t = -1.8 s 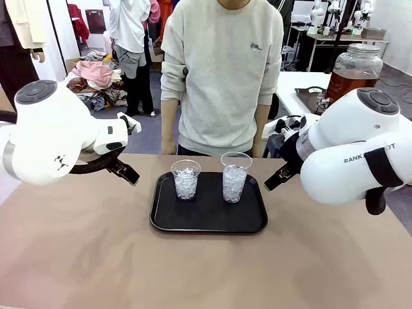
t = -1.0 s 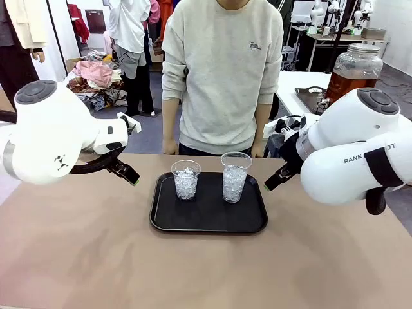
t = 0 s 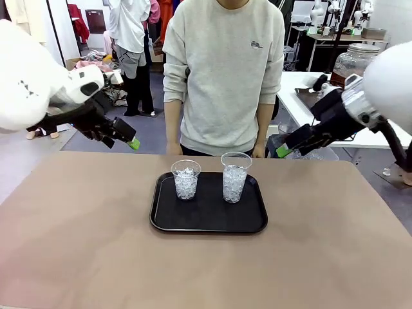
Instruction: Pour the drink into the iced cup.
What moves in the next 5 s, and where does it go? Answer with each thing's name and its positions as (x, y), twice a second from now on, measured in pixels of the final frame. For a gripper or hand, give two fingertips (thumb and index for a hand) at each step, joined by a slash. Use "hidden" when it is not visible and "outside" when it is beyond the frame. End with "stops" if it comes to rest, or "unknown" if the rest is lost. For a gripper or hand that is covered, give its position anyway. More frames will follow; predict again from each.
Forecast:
hand on the left: (181, 156)/(176, 160) (177, 156)/(171, 161) (173, 156)/(168, 161) (169, 156)/(164, 161) (170, 156)/(165, 161) (170, 156)/(164, 161) (168, 156)/(163, 161) (165, 149)/(161, 154) (161, 140)/(158, 145) (208, 126)/(216, 139) (222, 132)/(232, 150)
hand on the right: (254, 157)/(257, 161) (251, 157)/(255, 161) (248, 156)/(252, 160) (245, 156)/(249, 160) (244, 156)/(248, 160) (243, 156)/(247, 159) (241, 155)/(245, 159) (244, 155)/(248, 158) (248, 155)/(252, 158) (246, 154)/(250, 157) (245, 152)/(249, 156)
robot's left gripper: (137, 147)/(114, 144) (135, 145)/(114, 151) (136, 145)/(114, 150) (130, 129)/(112, 146) (124, 128)/(116, 151) (127, 137)/(123, 160) (132, 137)/(128, 160) stops
robot's right gripper: (300, 154)/(279, 154) (303, 160)/(285, 153) (304, 160)/(286, 154) (309, 155)/(295, 135) (313, 160)/(307, 132) (308, 168)/(305, 140) (305, 169)/(303, 142) stops

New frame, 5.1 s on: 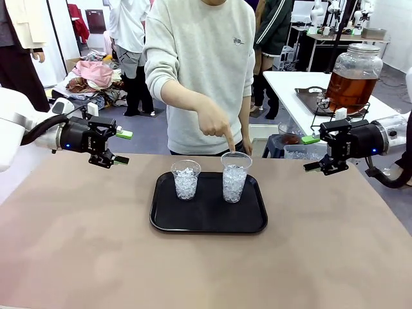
hand on the right: (245, 152)/(248, 156) (248, 154)/(251, 158) (251, 155)/(255, 159) (254, 156)/(257, 160) stops
robot's right gripper: (305, 169)/(303, 142) (305, 169)/(303, 142) (304, 167)/(302, 141) (300, 157)/(302, 147) (298, 160)/(302, 152) (295, 159)/(300, 155) (280, 154)/(286, 163) (274, 153)/(280, 163) (274, 154)/(280, 164) (264, 163)/(271, 180) (257, 163)/(263, 179)

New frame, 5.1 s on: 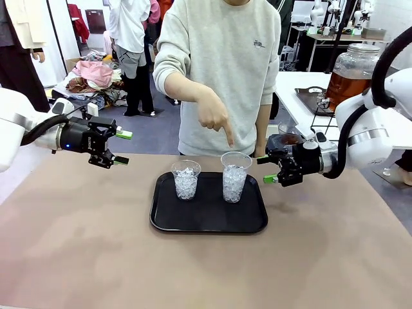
hand on the left: (223, 127)/(232, 147) (222, 129)/(231, 148) (211, 118)/(216, 119) (178, 140)/(173, 144) (177, 150)/(174, 153) (177, 153)/(174, 156) stops
robot's right gripper: (257, 163)/(263, 179) (257, 164)/(263, 180) (251, 167)/(256, 182) (246, 167)/(251, 182) (242, 171)/(248, 186) (239, 172)/(245, 187) (235, 172)/(241, 188) (231, 172)/(235, 187) (227, 170)/(230, 184) (225, 170)/(228, 184) (224, 171)/(226, 183)

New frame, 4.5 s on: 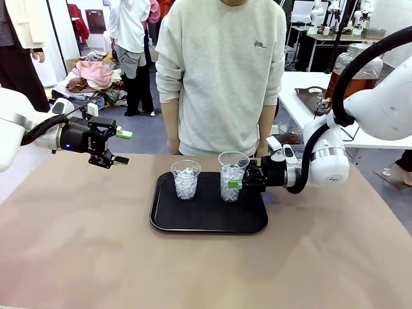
tall clear plastic cup with ice: (232, 176) (233, 172) (233, 167) (237, 146) (239, 134) stops
hand on the left: (180, 153)/(176, 156) (180, 153)/(176, 156) (181, 153)/(177, 155) (180, 153)/(176, 156) (178, 153)/(174, 156) (177, 153)/(173, 156) (174, 153)/(170, 157) (169, 153)/(165, 157) (164, 153)/(159, 157) (166, 154)/(160, 158) (168, 154)/(163, 158)
hand on the right: (256, 157)/(259, 161) (256, 157)/(260, 161) (257, 157)/(261, 161) (256, 157)/(260, 161) (253, 157)/(257, 160) (241, 135)/(250, 139) (227, 107)/(243, 112) (226, 112)/(248, 117) (224, 117)/(253, 123) stops
robot's right gripper: (225, 170)/(228, 184) (224, 171)/(226, 183) (225, 162)/(228, 174) (230, 139)/(236, 149) (230, 129)/(236, 138) stops

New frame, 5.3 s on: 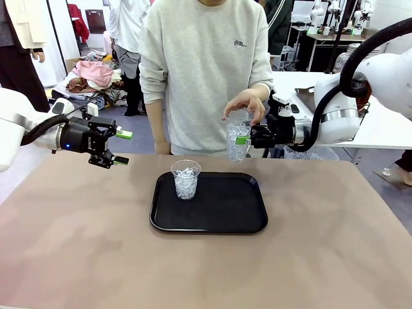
tall clear plastic cup with ice: (239, 135) (237, 134) (235, 135) (235, 136) (236, 136) (239, 130) (247, 118) (276, 116) (301, 118) (307, 118) (309, 117)
hand on the left: (169, 154)/(164, 158) (170, 154)/(165, 158) (170, 154)/(165, 158) (170, 154)/(165, 158) (170, 154)/(165, 158) (169, 154)/(165, 158) (175, 154)/(171, 158) (227, 138)/(223, 144) (295, 108)/(297, 107) (322, 95)/(326, 90) (322, 96)/(326, 92)
hand on the right: (223, 119)/(252, 124) (222, 117)/(250, 123) (220, 118)/(248, 123) (221, 119)/(248, 123) (224, 120)/(248, 124) (229, 112)/(252, 120) (239, 99)/(262, 110) (269, 103)/(291, 104) (295, 108)/(313, 104) (302, 108)/(318, 103) (304, 106)/(320, 102)
robot's right gripper: (230, 131)/(236, 139) (231, 130)/(238, 141) (244, 136)/(252, 146) (267, 149)/(275, 162) (277, 154)/(284, 168) stops

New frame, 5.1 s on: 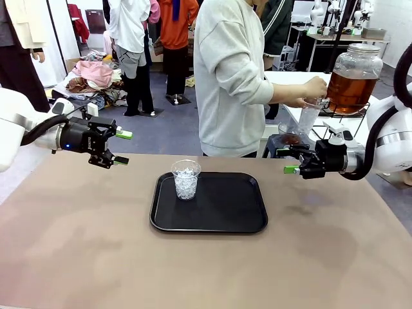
tall clear plastic cup with ice: (309, 117) (310, 117) (310, 117) (310, 117) (310, 117) (310, 117) (310, 117) (310, 117) (310, 117) (308, 115) (294, 108)
hand on the right: (305, 106)/(320, 102) (305, 106)/(321, 102) (305, 106)/(321, 102) (305, 106)/(321, 102) (305, 106)/(321, 102) (305, 106)/(321, 102) (305, 106)/(321, 102) (305, 106)/(321, 102) (305, 106)/(321, 102) (301, 105)/(318, 101) (289, 97)/(305, 93)

